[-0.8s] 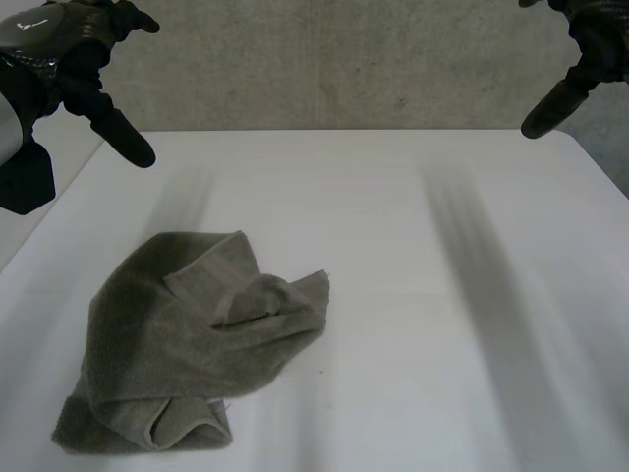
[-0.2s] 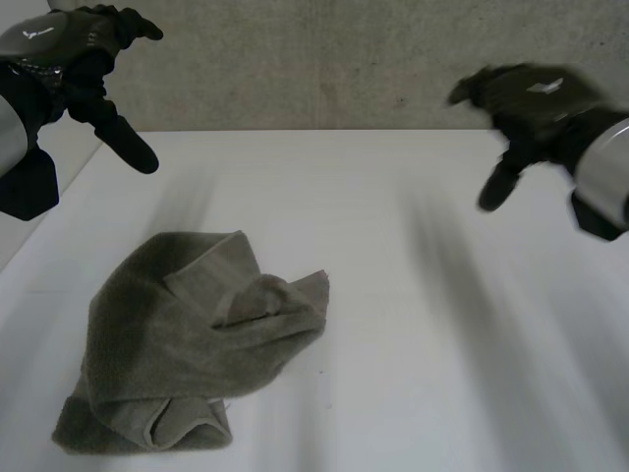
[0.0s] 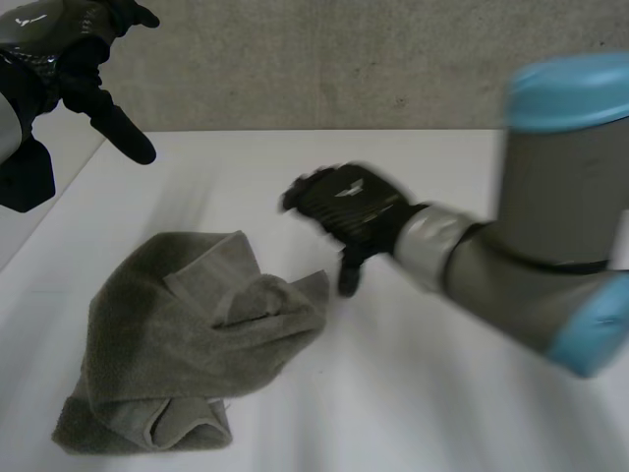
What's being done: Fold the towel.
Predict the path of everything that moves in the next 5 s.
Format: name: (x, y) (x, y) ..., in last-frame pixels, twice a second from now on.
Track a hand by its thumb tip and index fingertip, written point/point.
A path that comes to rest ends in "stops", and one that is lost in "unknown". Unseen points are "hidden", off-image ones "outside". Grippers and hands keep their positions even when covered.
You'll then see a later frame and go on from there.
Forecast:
gray towel: (179, 340) (173, 335) (294, 327) (353, 312) (368, 292) (355, 248) (339, 100) (334, 242) (322, 294) stops
left robot hand: (149, 158)/(157, 24) (157, 171)/(167, 43) (206, 321)/(238, 214) (205, 312)/(238, 241) (200, 257)/(225, 220) (206, 204)/(221, 183) (161, 87)/(171, 61) (162, 277)/(181, 252) (174, 366)/(217, 271) (168, 278)/(186, 200) (169, 292)/(186, 215)
right robot hand: (346, 292)/(283, 206) (278, 271)/(259, 253) (495, 287)/(481, 271) (594, 253)/(588, 233) (597, 213)/(591, 195) (537, 176)/(524, 163) (544, 63)/(537, 38) (578, 228)/(565, 215) (574, 296)/(550, 257) (411, 301)/(386, 247) (449, 275)/(433, 252)

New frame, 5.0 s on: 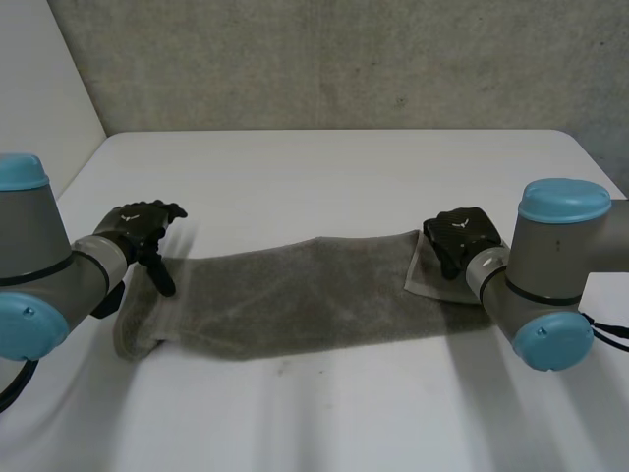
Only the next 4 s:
gray towel: (322, 294) (322, 294) (324, 294) (335, 293) (342, 293) (389, 298) (411, 296) (389, 298) (369, 306)
left robot hand: (169, 292)/(186, 215) (168, 299)/(186, 220) (168, 299)/(185, 219) (164, 292)/(182, 211) (166, 295)/(185, 210) (170, 304)/(191, 217) (175, 307)/(195, 219) (185, 311)/(209, 223) (197, 316)/(224, 226)
right robot hand: (449, 275)/(433, 252) (453, 293)/(435, 254) (478, 265)/(469, 246) (536, 253)/(530, 202) (572, 289)/(551, 218) outside (395, 228)/(365, 192) (412, 269)/(376, 217) (434, 324)/(390, 250)

